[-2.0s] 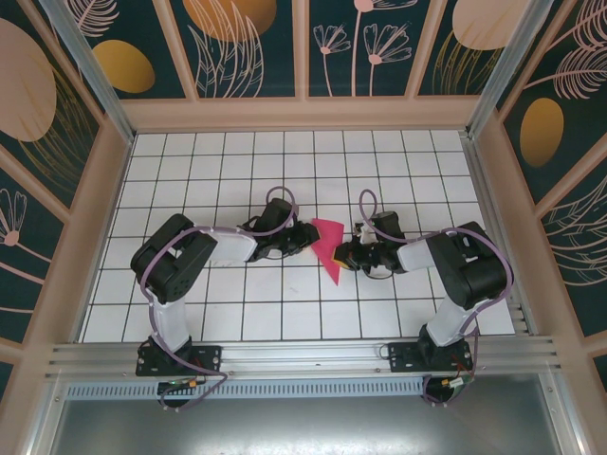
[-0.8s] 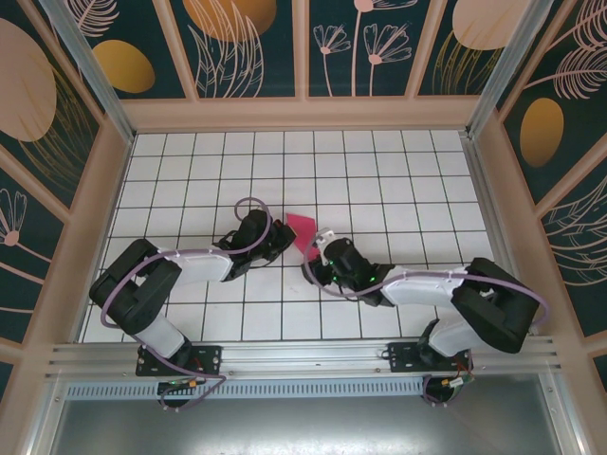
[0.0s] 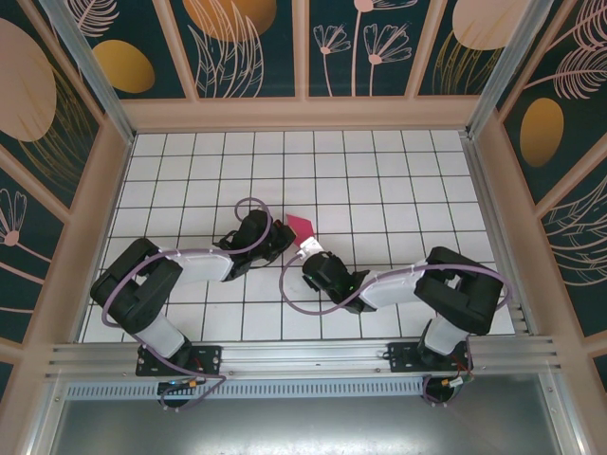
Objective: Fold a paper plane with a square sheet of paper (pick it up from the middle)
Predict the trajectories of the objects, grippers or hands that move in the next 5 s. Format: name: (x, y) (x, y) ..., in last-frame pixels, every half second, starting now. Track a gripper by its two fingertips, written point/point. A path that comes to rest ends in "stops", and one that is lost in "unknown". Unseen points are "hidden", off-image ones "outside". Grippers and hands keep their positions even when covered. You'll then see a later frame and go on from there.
robot's left gripper: (293, 235)/(293, 235) (293, 236)/(293, 235) (274, 228)/(283, 219) (267, 233)/(276, 224) (270, 237)/(278, 229) (273, 238)/(281, 230) (292, 239)/(298, 234) (302, 242)/(308, 237) (302, 245)/(308, 239) (302, 239)/(310, 232) (305, 240)/(312, 233)

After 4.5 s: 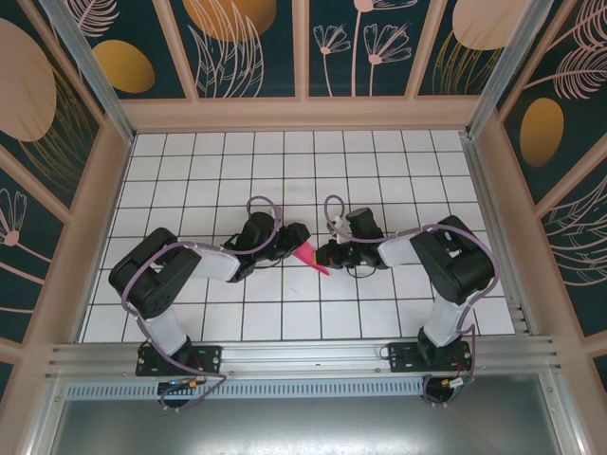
pink folded paper: (299, 247) (298, 247) (298, 247) (297, 246) (296, 246) (296, 248) (295, 250) (295, 252) (292, 252) (289, 245) (286, 245)
robot's left gripper: (302, 240)/(310, 233) (305, 240)/(312, 233) (300, 246)/(307, 239) (299, 245)/(306, 239) (298, 246)/(305, 239) (297, 246)/(304, 240) (294, 248)/(300, 241) (293, 248)/(300, 241) (288, 245)/(297, 236) (251, 238)/(259, 225) (240, 249)/(249, 236)
robot's right gripper: (314, 261)/(314, 261) (313, 261)/(313, 261) (313, 261)/(314, 261) (312, 259)/(314, 260) (311, 252)/(314, 253) (311, 254)/(311, 254) (310, 264)/(310, 264) (306, 260)/(308, 261) (302, 261)/(302, 261) (302, 256)/(302, 256) (296, 260)/(297, 259)

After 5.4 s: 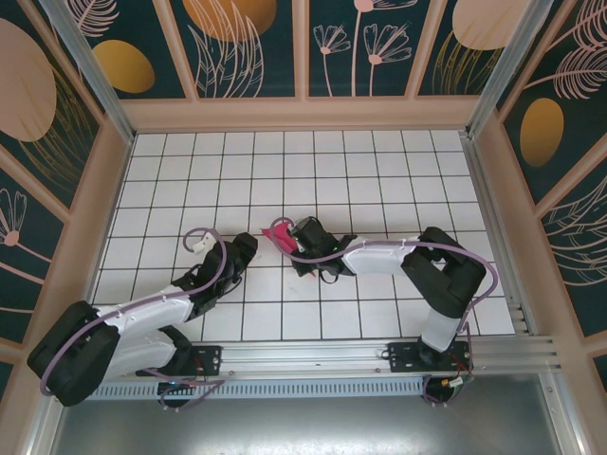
robot's left gripper: (242, 252)/(251, 239) (245, 253)/(254, 239) (252, 250)/(262, 237) (262, 247)/(271, 238) (276, 243)/(284, 235) (289, 246)/(297, 238) (281, 253)/(290, 244) (287, 237)/(296, 228) (286, 247)/(295, 238) (282, 250)/(291, 241) (282, 251)/(290, 242)

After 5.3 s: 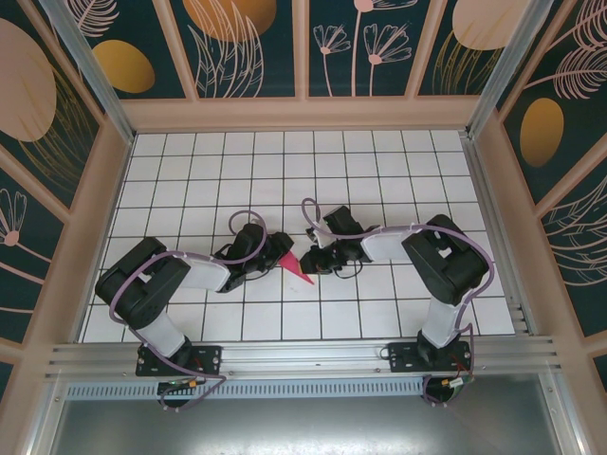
robot's right gripper: (300, 271)/(303, 271) (302, 272)/(304, 272) (303, 273)/(306, 273) (304, 274)/(305, 274) (307, 277)/(309, 276) (310, 274)/(313, 274) (297, 269)/(297, 269) (303, 278)/(304, 278) (311, 284)/(312, 284) (301, 266)/(302, 266) (297, 271)/(297, 271)

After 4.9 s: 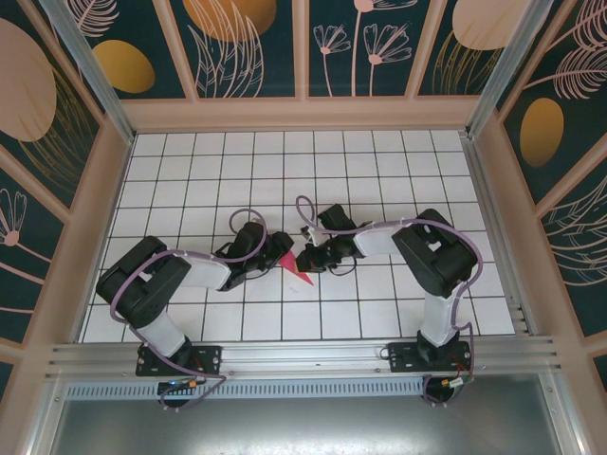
robot's left gripper: (282, 250)/(290, 242) (284, 242)/(293, 233) (280, 247)/(289, 237) (262, 243)/(270, 231) (245, 233)/(255, 222) (286, 241)/(290, 237) (278, 246)/(282, 242) stops
robot's right gripper: (296, 271)/(297, 271) (297, 271)/(297, 271) (297, 271)/(297, 271) (297, 271)/(297, 271) (297, 270)/(297, 270) (297, 270)/(297, 270) (295, 267)/(295, 267) (283, 262)/(283, 262) (291, 268)/(291, 268) (305, 280)/(305, 280) (298, 267)/(298, 267)

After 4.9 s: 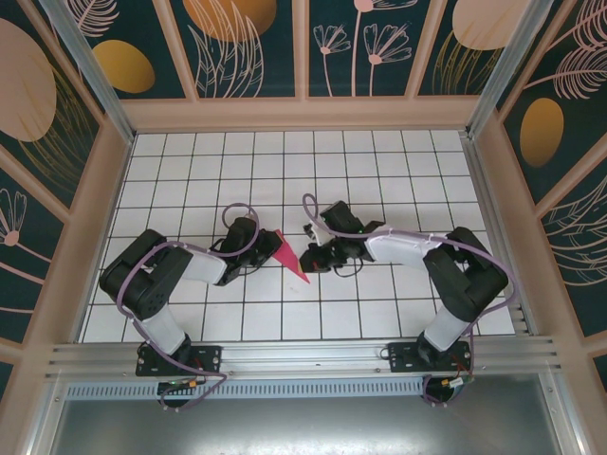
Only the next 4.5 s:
robot's left gripper: (277, 243)/(279, 241) (275, 243)/(280, 240) (289, 243)/(294, 240) (293, 253)/(298, 249) (280, 250)/(285, 247) (265, 241)/(271, 237) (263, 225)/(271, 220) (265, 234)/(272, 230) (260, 236)/(267, 232) (245, 232)/(253, 227)

